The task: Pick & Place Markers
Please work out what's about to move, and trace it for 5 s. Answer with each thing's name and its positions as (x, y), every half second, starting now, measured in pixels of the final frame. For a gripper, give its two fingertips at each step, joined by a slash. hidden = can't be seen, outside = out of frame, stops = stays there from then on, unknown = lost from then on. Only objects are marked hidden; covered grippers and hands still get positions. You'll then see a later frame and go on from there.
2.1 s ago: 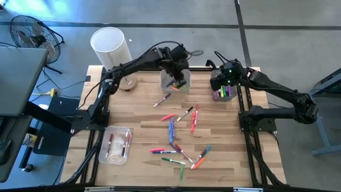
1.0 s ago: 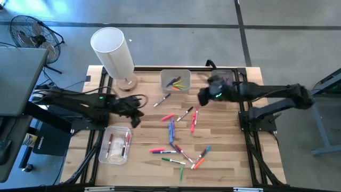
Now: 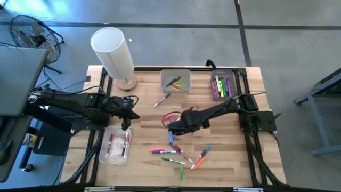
pink-red highlighter: (193, 122) hidden hidden hidden (205, 99) hidden hidden hidden (225, 88) stops
thin red and white marker: (197, 115) (199, 115) hidden hidden (219, 120) (225, 123) (229, 125) (232, 127) (235, 128) stops
robot's left gripper: (139, 117)/(139, 117) (139, 118)/(139, 118) (140, 118)/(140, 118) (140, 118)/(140, 118) (141, 116)/(141, 116) (144, 113)/(144, 113) (145, 112)/(145, 113) (145, 109)/(146, 112) (164, 108)/(166, 112) (184, 110)/(186, 113) (187, 113)/(189, 116)
robot's right gripper: (192, 128)/(193, 128) (190, 129)/(194, 128) (190, 127)/(193, 127) (195, 128)/(197, 127) (212, 102)/(214, 102) (220, 91)/(222, 90) (220, 93)/(224, 92) (218, 87)/(225, 86) (210, 96)/(215, 94) (209, 105)/(214, 101) (209, 108)/(214, 103)

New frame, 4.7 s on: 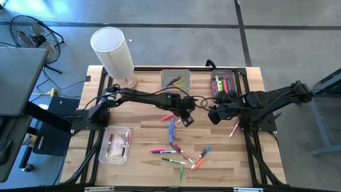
black and white marker: (185, 116) (184, 117) (183, 118) (181, 119) (176, 119) (165, 114) hidden hidden hidden (121, 146) (121, 146)
blue highlighter: (170, 132) (170, 132) (170, 132) (165, 134) (157, 136) (151, 138) stops
purple highlighter: (173, 127) (173, 127) (172, 127) (167, 128) (161, 129) (157, 131) (156, 131) (159, 130) (161, 130) (164, 129) (167, 128)
white marker with dark red cap: (184, 154) (184, 154) (184, 153) (185, 153) (187, 150) (191, 147) stops
robot's left gripper: (186, 113)/(188, 116) (185, 112)/(187, 115) (184, 116)/(186, 118) (183, 119)/(183, 120) (183, 115)/(183, 115) (165, 111)/(166, 111) (127, 124)/(128, 124) (120, 139)/(120, 140) (118, 140)/(121, 142) (117, 126)/(121, 128) (147, 122)/(147, 122)
robot's right gripper: (209, 107)/(214, 103) (209, 108)/(214, 103) (210, 108)/(214, 103) (209, 107)/(213, 102) (209, 107)/(213, 102) (208, 106)/(213, 102) (201, 105)/(206, 102) (195, 107)/(200, 104) (196, 107)/(200, 104) (196, 111)/(200, 107) (196, 118)/(200, 113)

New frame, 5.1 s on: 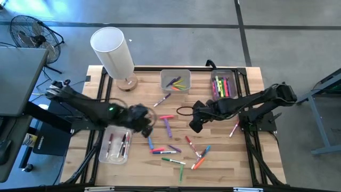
thin red and white marker: (235, 129) hidden hidden hidden hidden hidden hidden (206, 131) (205, 131) (206, 131) (201, 111)
purple highlighter: (168, 127) (171, 127) (174, 126) (178, 125) (181, 124) (184, 123) (188, 121) (192, 120) (195, 120) (199, 119) (201, 118)
robot's left gripper: (151, 121)/(151, 121) (153, 118)/(153, 118) (148, 119)/(148, 119) (146, 117)/(146, 117) (148, 116)/(148, 116) (149, 116)/(149, 116) (149, 116)/(149, 116) (149, 116)/(149, 116) (150, 116)/(150, 116) (154, 114)/(154, 114) (168, 108)/(167, 112)
robot's right gripper: (194, 120)/(197, 116) (202, 130)/(207, 128) (213, 139)/(218, 139) (229, 137)/(236, 138) (229, 136)/(236, 137) (228, 135)/(230, 135) (222, 135)/(223, 135) (207, 142)/(210, 142) (209, 140)/(211, 140) (209, 139)/(210, 139) (204, 123)/(205, 123)

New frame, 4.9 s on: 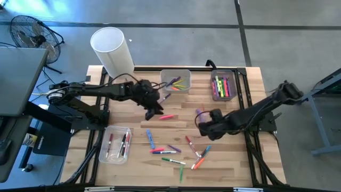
thin red and white marker: (204, 114) (190, 99) (181, 91) (173, 93) (166, 95) (159, 98) hidden hidden hidden hidden hidden
purple highlighter: (201, 118) hidden (208, 117) stops
robot's left gripper: (163, 110)/(163, 114) (176, 97)/(175, 102) (179, 91)/(178, 95) (180, 89)/(180, 93) (180, 91)/(180, 91) (164, 97)/(164, 98) (132, 120)/(133, 120) (115, 140)/(116, 140) (115, 141)/(117, 142) (115, 144)/(116, 145) (114, 144)/(118, 146)
robot's right gripper: (207, 128)/(208, 128) (190, 112)/(190, 112) (181, 105)/(182, 104) (177, 105)/(177, 105) (177, 104)/(178, 103) (183, 103)/(187, 99) (187, 100)/(191, 97) (187, 102)/(190, 99) (187, 102)/(190, 99) (188, 102)/(191, 99) (191, 103)/(194, 100)

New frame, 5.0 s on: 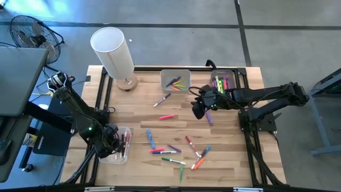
white marker with dark red cap: (192, 146) (192, 146) (192, 146) (192, 146) (192, 146) (192, 146) (188, 140) (176, 124) (165, 108) (160, 105) (159, 104)
robot's left gripper: (114, 144)/(118, 146) (121, 135)/(126, 137) (133, 126)/(133, 126) (141, 117)/(141, 117) (137, 117)/(137, 117) (136, 122)/(136, 122) (136, 123)/(136, 123) (146, 117)/(145, 119) (161, 111)/(159, 121) (167, 105)/(167, 115) (167, 108)/(167, 109)
robot's right gripper: (191, 103)/(194, 100) (192, 105)/(195, 101) (193, 106)/(195, 103) (187, 116)/(187, 116) (187, 133)/(187, 133) (188, 146)/(192, 143) (192, 148)/(192, 148) (185, 135)/(186, 134) (168, 107)/(169, 107) (160, 105)/(160, 104) (159, 105)/(160, 103)

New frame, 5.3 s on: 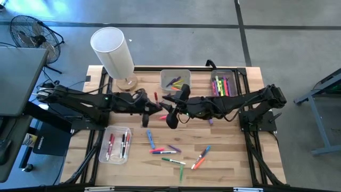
black and white marker: (122, 146) (122, 146) (122, 146) (122, 146) (122, 146) (120, 146) (118, 146) stops
white marker with dark red cap: (158, 103) (131, 120) (113, 136) (118, 144) (123, 148) (123, 149) stops
robot's left gripper: (163, 107)/(163, 108) (129, 119)/(130, 120) (110, 145)/(111, 145) (114, 152)/(116, 153) (114, 141)/(117, 143) (128, 123)/(128, 123) (147, 117)/(147, 117) (153, 117)/(153, 117) (153, 118)/(153, 118) (154, 117)/(154, 117) (155, 115)/(155, 115)
robot's right gripper: (160, 103)/(163, 98) (167, 101)/(172, 95) (166, 97)/(171, 91) (166, 97)/(170, 92) (165, 102)/(169, 97) (176, 108)/(179, 105) (198, 122)/(198, 122) (204, 111)/(207, 109) (206, 118)/(211, 115) (207, 119)/(209, 119) (202, 100)/(204, 99)

